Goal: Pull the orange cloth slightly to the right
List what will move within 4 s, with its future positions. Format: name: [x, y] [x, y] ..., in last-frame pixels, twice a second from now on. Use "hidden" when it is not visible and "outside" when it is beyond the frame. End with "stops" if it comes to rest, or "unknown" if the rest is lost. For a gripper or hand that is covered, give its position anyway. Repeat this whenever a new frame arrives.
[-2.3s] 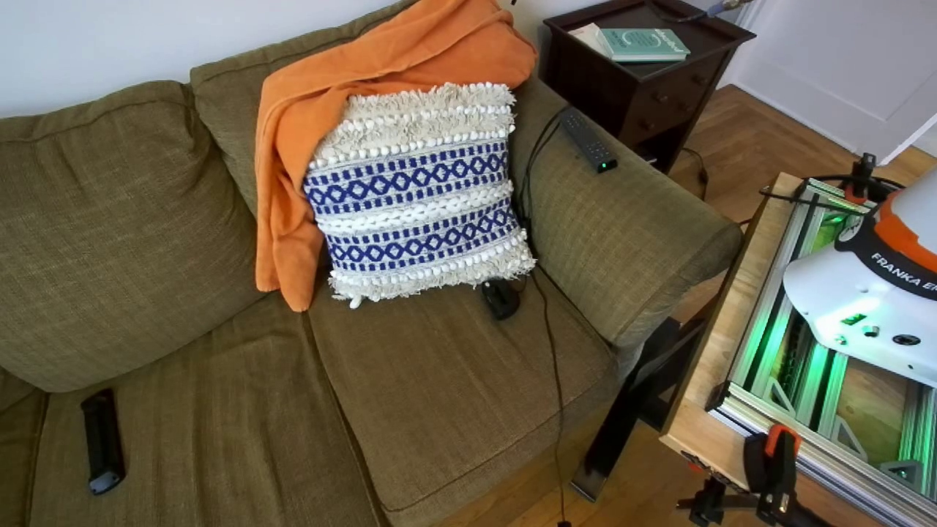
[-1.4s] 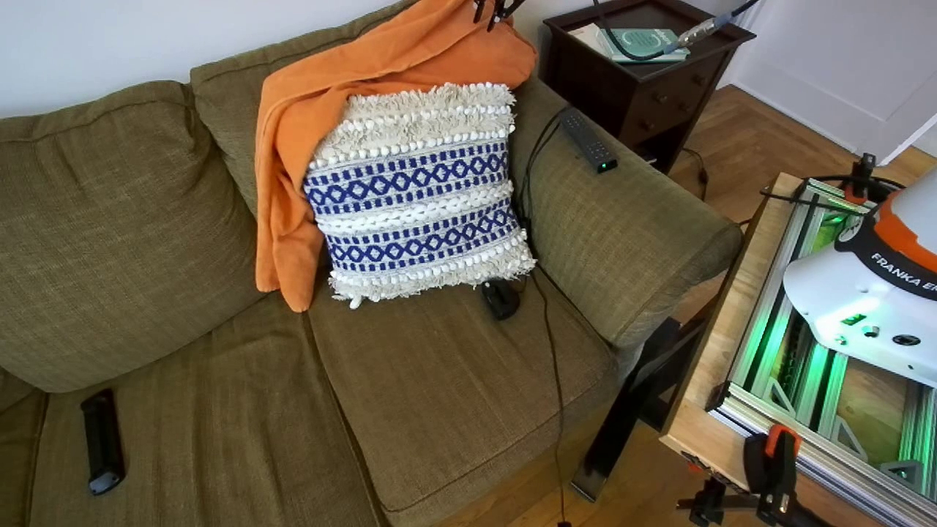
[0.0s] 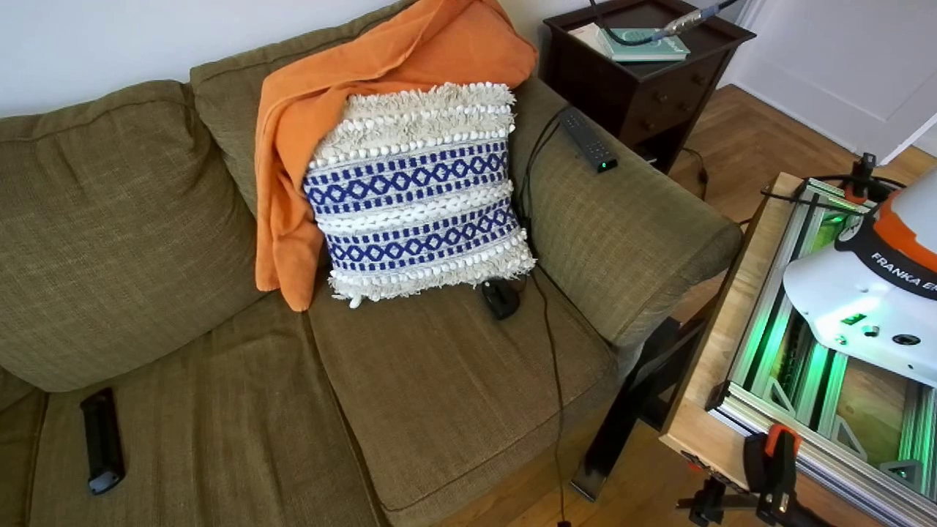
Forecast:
orange cloth: [370, 88] [375, 69] [376, 69] [378, 72] [376, 82] stops

